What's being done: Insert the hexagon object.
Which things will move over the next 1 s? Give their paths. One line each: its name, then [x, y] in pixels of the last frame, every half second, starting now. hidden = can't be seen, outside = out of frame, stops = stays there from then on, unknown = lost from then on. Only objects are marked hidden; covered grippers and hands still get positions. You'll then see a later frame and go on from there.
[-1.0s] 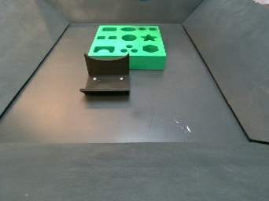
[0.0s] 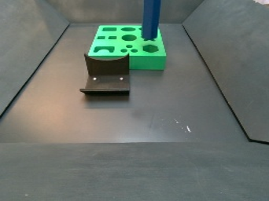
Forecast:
blue hexagonal peg: [151, 17] [153, 24] [153, 24]

